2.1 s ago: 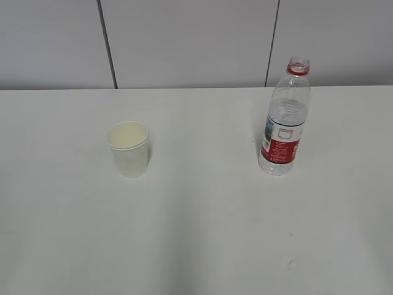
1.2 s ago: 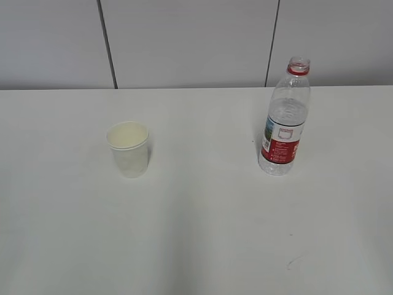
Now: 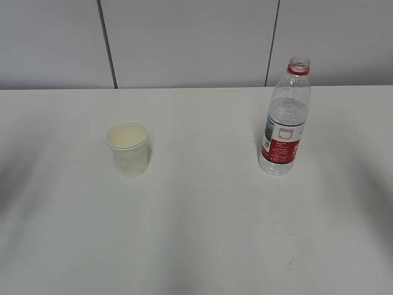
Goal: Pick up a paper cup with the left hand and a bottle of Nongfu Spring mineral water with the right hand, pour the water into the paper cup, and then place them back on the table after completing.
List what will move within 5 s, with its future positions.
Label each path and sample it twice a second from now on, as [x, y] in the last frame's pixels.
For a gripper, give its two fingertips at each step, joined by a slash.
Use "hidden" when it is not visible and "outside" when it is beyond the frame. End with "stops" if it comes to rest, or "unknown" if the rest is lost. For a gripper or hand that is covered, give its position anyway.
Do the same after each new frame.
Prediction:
robot's left gripper: outside outside/[11, 125] [39, 146]/[51, 150] [55, 174]/[84, 185] [83, 158]/[107, 172] [121, 144]/[143, 157] [129, 144]/[149, 155] [132, 145]/[146, 153] stops
robot's right gripper: outside outside outside outside outside outside outside outside [361, 107]/outside [318, 113]/[355, 111] [286, 119]/[316, 117]

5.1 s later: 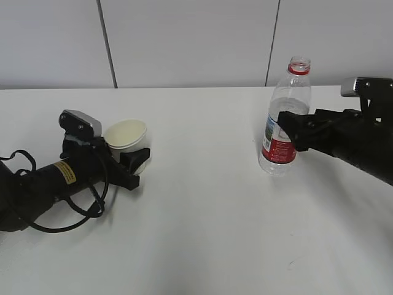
white paper cup: [128, 147] [128, 147] [128, 147] [128, 147] [128, 148] [131, 149] [144, 157] [173, 165] [197, 174] [205, 179] [209, 181]
clear water bottle with red label: [286, 120] [285, 119] [279, 116] [279, 115] [279, 114] [280, 113] [277, 113] [277, 113] [274, 105] stops
robot's left gripper: [133, 145]/[146, 152] [133, 145]/[146, 152] [133, 145]/[146, 152] [133, 145]/[146, 152] [133, 145]/[146, 152] [136, 147]/[149, 155] [146, 154]/[158, 163] [180, 162]/[192, 174] [202, 169]/[215, 183] [211, 175]/[223, 189] [218, 179]/[231, 194]
robot's right gripper: [282, 119]/[312, 117] [269, 124]/[297, 120] [262, 123]/[288, 118] [262, 126]/[289, 120] [258, 119]/[282, 113] [260, 117]/[278, 113] [261, 119]/[276, 114] [260, 121]/[274, 112] [258, 114]/[271, 100] [256, 121]/[265, 101] [258, 117]/[263, 96]

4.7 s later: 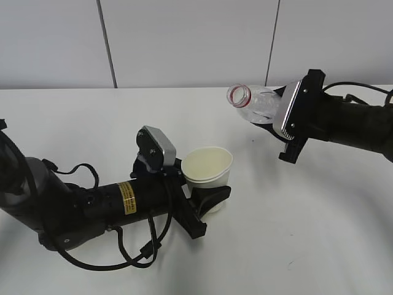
white paper cup: [208, 181] [211, 181] [213, 182] [216, 184] stops
clear water bottle with red label: [272, 106] [273, 107] [273, 106] [273, 104] [269, 102] [269, 102] [269, 101] [269, 101] stops
robot's left gripper: [213, 176]/[226, 191] [217, 178]/[230, 192] [222, 180]/[235, 195] stops
robot's right gripper: [257, 119]/[264, 98] [258, 117]/[263, 95] [261, 115]/[264, 93] [264, 111]/[266, 90] [259, 109]/[260, 87] [260, 107]/[261, 86] [260, 107]/[261, 86] [261, 106]/[261, 85] [263, 104]/[263, 84] stops

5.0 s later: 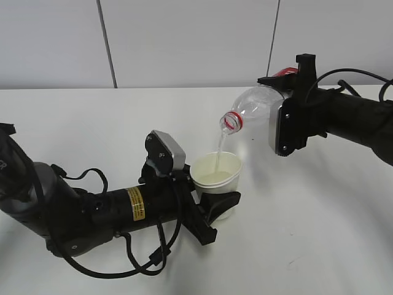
white paper cup: [216, 186] [212, 181] [200, 170] [187, 159] [175, 148] [133, 136] [111, 130] [111, 136] stops
clear water bottle with red label: [271, 98] [269, 99] [272, 93] [275, 88] [278, 83] [278, 82] [278, 74] [278, 73] [278, 73] [278, 73] [278, 83]
robot's left gripper: [222, 182]/[235, 197] [218, 178]/[232, 191] [216, 176]/[230, 188] [212, 171]/[226, 183] [182, 144]/[196, 154] [139, 134]/[153, 141] [116, 131]/[131, 137] [116, 136]/[131, 141] [114, 135]/[132, 142] [108, 135]/[130, 143] [91, 139]/[115, 147]
robot's right gripper: [263, 103]/[264, 83] [259, 103]/[262, 82] [262, 97]/[272, 77] [260, 92]/[276, 81] [260, 89]/[277, 83] [260, 89]/[277, 84] [259, 80]/[275, 75] [259, 80]/[275, 75] [259, 80]/[275, 75] [259, 80]/[275, 75] [260, 90]/[277, 86]

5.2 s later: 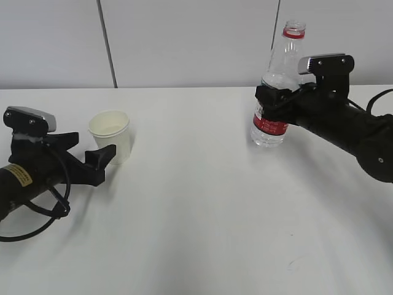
clear water bottle with red label: [279, 88] [274, 99] [271, 103] [269, 104] stops
robot's left gripper: [85, 141]/[110, 149] [82, 151]/[107, 159] [82, 151]/[107, 159] [82, 151]/[107, 159] [82, 151]/[107, 159] [82, 151]/[107, 159] [83, 152]/[108, 160] [73, 133]/[100, 141] [43, 140]/[73, 145] outside/[27, 160] outside
robot's right gripper: [261, 93]/[278, 90] [256, 101]/[271, 98] [255, 107]/[271, 104] [250, 111]/[272, 105] [249, 120]/[274, 113] [255, 122]/[280, 116] [268, 129]/[295, 121] [305, 120]/[338, 112] [341, 113]/[380, 109] [364, 138]/outside [390, 149]/outside

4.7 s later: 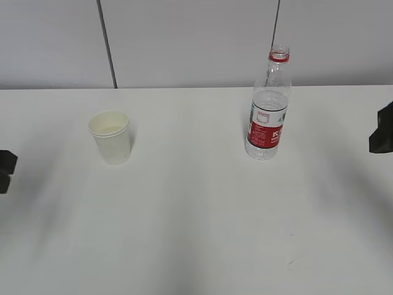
robot's left gripper: outside/[4, 179] outside outside outside outside stops
robot's right gripper: [377, 143]/outside outside outside outside outside stops

